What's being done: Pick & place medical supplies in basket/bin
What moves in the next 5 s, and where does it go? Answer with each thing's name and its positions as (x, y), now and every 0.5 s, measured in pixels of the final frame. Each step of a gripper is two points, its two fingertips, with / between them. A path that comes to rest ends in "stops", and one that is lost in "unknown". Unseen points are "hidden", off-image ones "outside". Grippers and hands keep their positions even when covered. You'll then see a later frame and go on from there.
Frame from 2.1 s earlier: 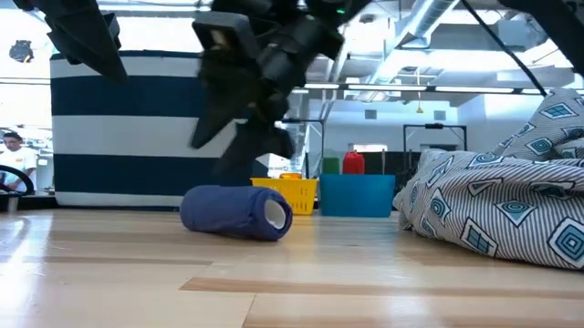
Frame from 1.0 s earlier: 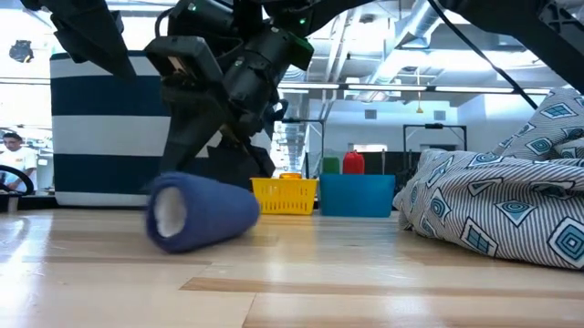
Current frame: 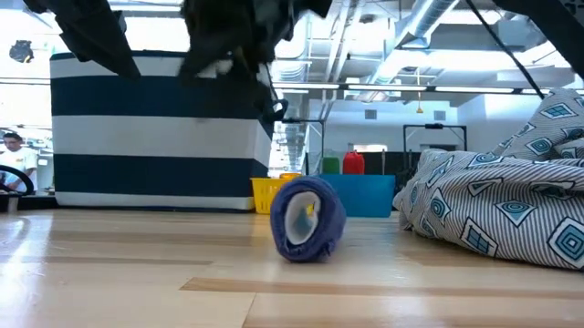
purple rolled cloth: (308, 219) (318, 221) (322, 221) (322, 221) (321, 221) (321, 221) (321, 221) (321, 221) (321, 221) (323, 221) (334, 218)
robot's left gripper: (137, 78)/(129, 58) (101, 78)/(88, 57) (105, 80)/(99, 56) (146, 78)/(150, 54) (175, 83)/(183, 59) (186, 88)/(193, 67) (189, 91)/(196, 72) (198, 96)/(205, 79) (188, 103)/(193, 90) (188, 103)/(193, 90) (183, 107)/(187, 95)
robot's right gripper: (182, 89)/(197, 119) (256, 14)/(243, 52) (318, 64)/(289, 105) (348, 97)/(298, 125) (366, 84)/(305, 97) (357, 122)/(289, 132) (345, 141)/(288, 146) (350, 159)/(298, 161) (348, 199)/(297, 198) (343, 207)/(292, 205) (352, 220)/(298, 220)

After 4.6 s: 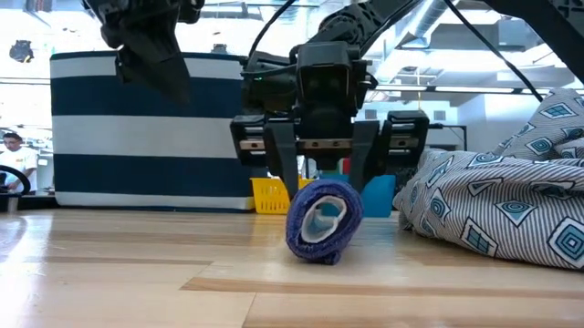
purple rolled cloth: (324, 221) (337, 218) (332, 215) (320, 188) (316, 147) (339, 140) (364, 131) (366, 130) (349, 138) (353, 143) (352, 144)
robot's left gripper: (187, 104)/(191, 92) (183, 107)/(187, 95) (183, 107)/(187, 95) (183, 107)/(188, 95) (166, 115)/(169, 104) (160, 119)/(161, 112) (154, 113)/(152, 105) (162, 107)/(161, 97) (165, 102)/(164, 91) (169, 101)/(169, 91) (173, 98)/(173, 87)
robot's right gripper: (344, 207)/(293, 205) (353, 219)/(299, 219) (342, 215)/(302, 215) (325, 192)/(293, 191) (336, 131)/(315, 133) (354, 128)/(345, 127) (369, 93)/(365, 95) (379, 124)/(374, 125) (354, 120)/(349, 119) (361, 129)/(357, 128) (360, 128)/(356, 127)

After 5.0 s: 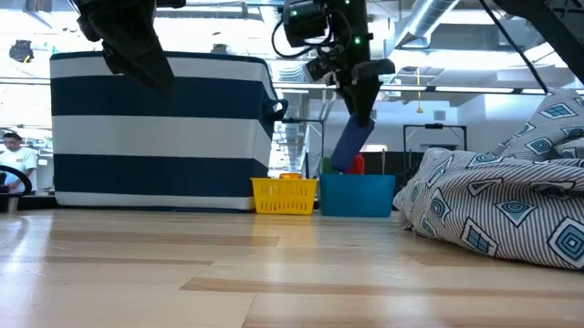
purple rolled cloth: (352, 144) (368, 156) (382, 170) (373, 171) (377, 180) (375, 182) (371, 182) stops
robot's left gripper: (173, 98)/(173, 87) (174, 97)/(174, 85) (180, 93)/(181, 81) (180, 93)/(181, 81) (180, 93)/(181, 81) (181, 91)/(182, 78) (181, 86)/(180, 73) (182, 85)/(182, 73) (181, 86)/(181, 74) (94, 108)/(79, 96) (68, 78)/(49, 58)
robot's right gripper: (360, 128)/(356, 127) (373, 141)/(368, 139) (388, 152)/(381, 151) (378, 155)/(370, 153) (383, 167)/(373, 166) (375, 165)/(365, 164) (379, 160)/(363, 157) (370, 151)/(353, 146) (319, 100)/(317, 97) (333, 4)/(340, 26) outside

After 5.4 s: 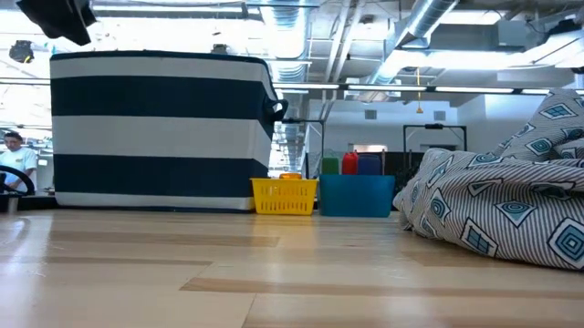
patterned hospital gown: (511, 193) (511, 193) (511, 193) (509, 201) (437, 183) (366, 165) (307, 149) (313, 145) (320, 140) (253, 152) (241, 159)
robot's left gripper: (84, 43)/(66, 16) (111, 30)/(95, 3) (141, 21)/outside (140, 13)/outside (139, 14)/outside (116, 3)/outside outside outside outside outside outside
robot's right gripper: outside/(456, 8) outside outside outside (542, 227)/(548, 231) (343, 43)/(343, 43) outside outside outside outside outside

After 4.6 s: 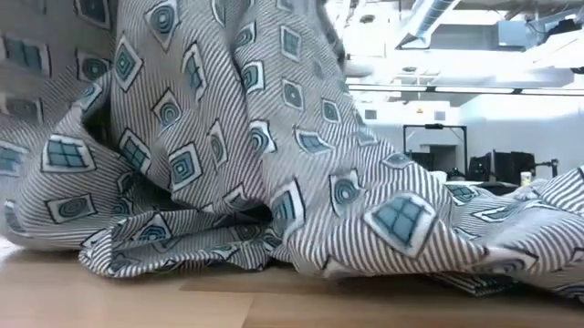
patterned hospital gown: (235, 155) (242, 159) (137, 135) (145, 136) (154, 137) (162, 138) (159, 142) (160, 147) stops
robot's left gripper: outside outside outside outside outside outside outside outside/(205, 5) outside outside outside

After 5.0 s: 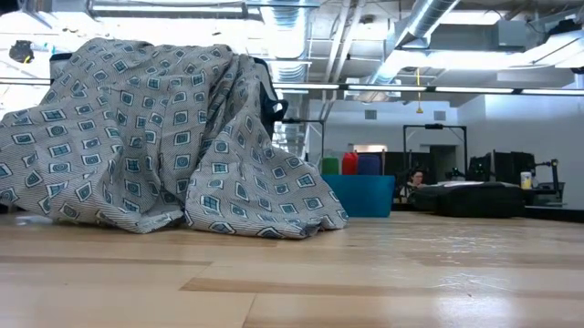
patterned hospital gown: (162, 150) (162, 150) (162, 150) (163, 150) (164, 150) (166, 149) (175, 148) (177, 146) (187, 134) (197, 123) (199, 117)
robot's left gripper: outside outside outside (51, 31)/outside (41, 114)/(112, 114) (72, 199)/(142, 196) (126, 189)/(176, 184) (166, 153)/(167, 153) outside outside outside

